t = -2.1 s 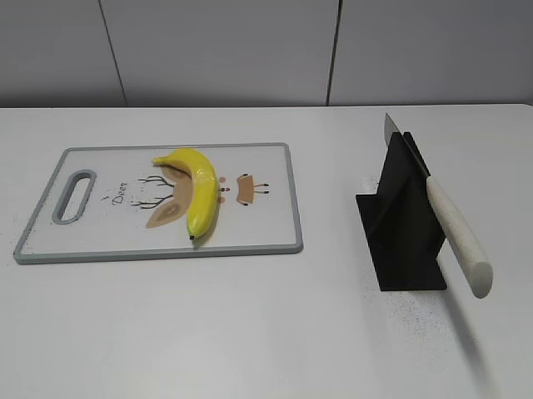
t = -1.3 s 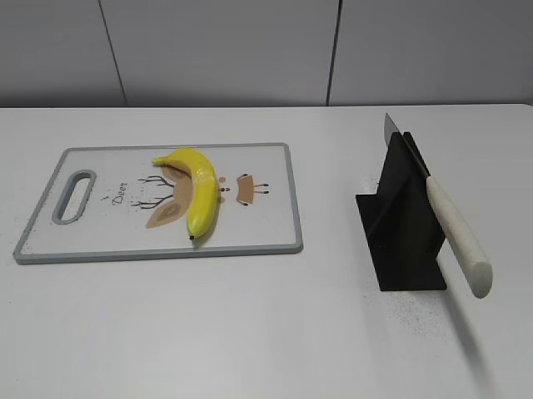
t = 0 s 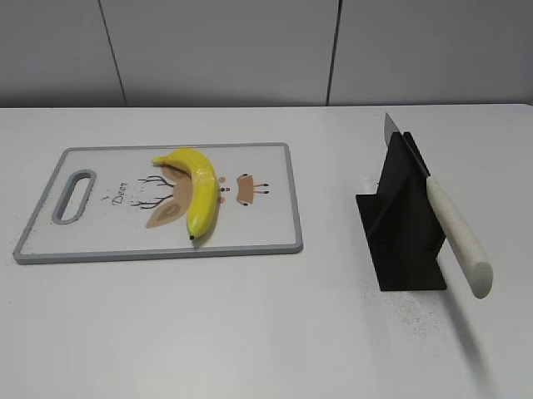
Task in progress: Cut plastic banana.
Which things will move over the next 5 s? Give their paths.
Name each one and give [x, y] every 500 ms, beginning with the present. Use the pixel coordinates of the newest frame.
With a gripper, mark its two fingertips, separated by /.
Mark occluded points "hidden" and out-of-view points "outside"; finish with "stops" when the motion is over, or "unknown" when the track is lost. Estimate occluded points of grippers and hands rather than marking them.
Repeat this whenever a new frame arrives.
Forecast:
white-handled knife: [436, 204] [436, 204] [436, 204] [436, 204] [437, 203] [439, 200] [441, 196] [444, 190] [458, 113] [449, 33] [375, 17]
robot's right gripper: outside outside outside [509, 226]/outside [442, 231]/[497, 225] [437, 259]/[488, 254] [451, 271]/[469, 271] [454, 251]/[472, 252] [473, 179]/[493, 180] [458, 68]/[476, 65] [397, 51]/[409, 45]

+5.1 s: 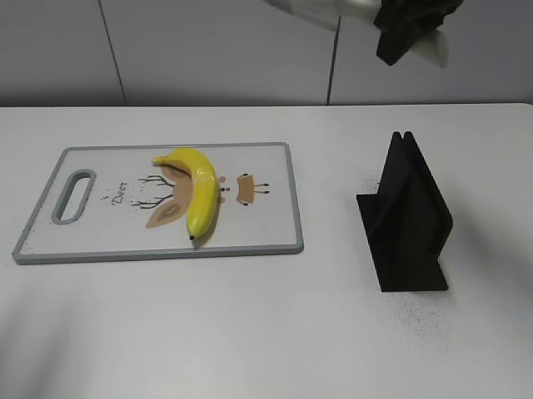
white-handled knife: [354, 17] [267, 57] [230, 98] [218, 110] [221, 126] [223, 134] [221, 123] [220, 113] [219, 102] [220, 87] [250, 61]
robot's left gripper: outside [6, 46]/[24, 92] [110, 64]/[112, 106] [135, 95]/[136, 126] [140, 120]/[140, 121] [160, 182]/[160, 183] [161, 180]/[161, 181] [148, 131]/[148, 132] [147, 105]/[148, 121] [120, 47]/[148, 79] outside/[20, 38]
robot's right gripper: [388, 58]/[397, 50] [344, 83]/[344, 73] [317, 115]/[315, 106] [300, 130]/[298, 122] [298, 119]/[296, 110] [294, 175]/[293, 168] [296, 174]/[294, 166] [298, 133]/[297, 125] [300, 120]/[298, 112] [300, 120]/[299, 112] [310, 74]/[314, 67]

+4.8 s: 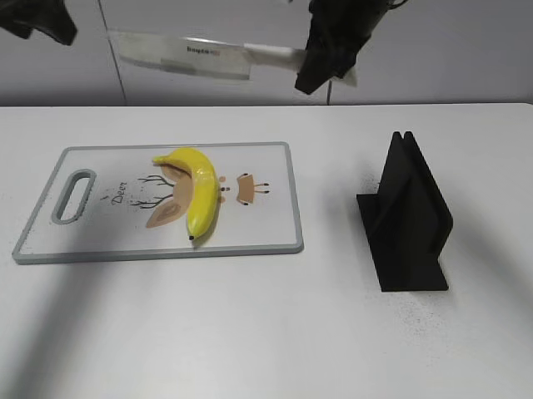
white-handled knife: [225, 58] [305, 67] [384, 75] [454, 88] [486, 116] [477, 141] [473, 132] [463, 147] [454, 159] [453, 161] [445, 178]
robot's left gripper: [20, 23]/[67, 40] outside outside outside outside stops
robot's right gripper: [302, 90]/[304, 82] [343, 48]/[353, 43] [410, 70]/[425, 68] [475, 144]/[493, 143] [516, 190]/outside [503, 217]/[522, 217] [491, 202]/[509, 203] [466, 219]/[484, 219] [461, 216]/[478, 217] [461, 216]/[478, 217] [453, 234]/[469, 235]

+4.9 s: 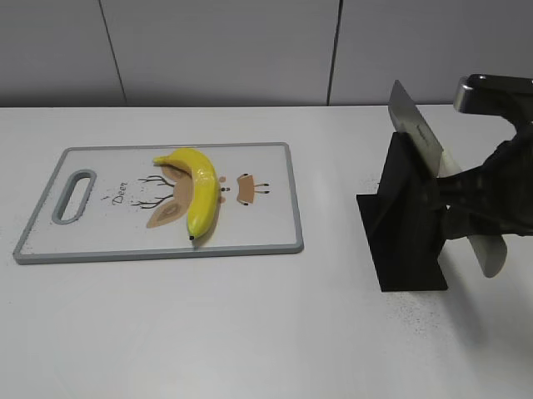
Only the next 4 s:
white-handled knife: [446, 175] [439, 190] [435, 199] stops
robot's right gripper: [455, 229]/[472, 229] [450, 241]/[468, 242] [441, 222]/[511, 223] [531, 167]/outside outside outside stops

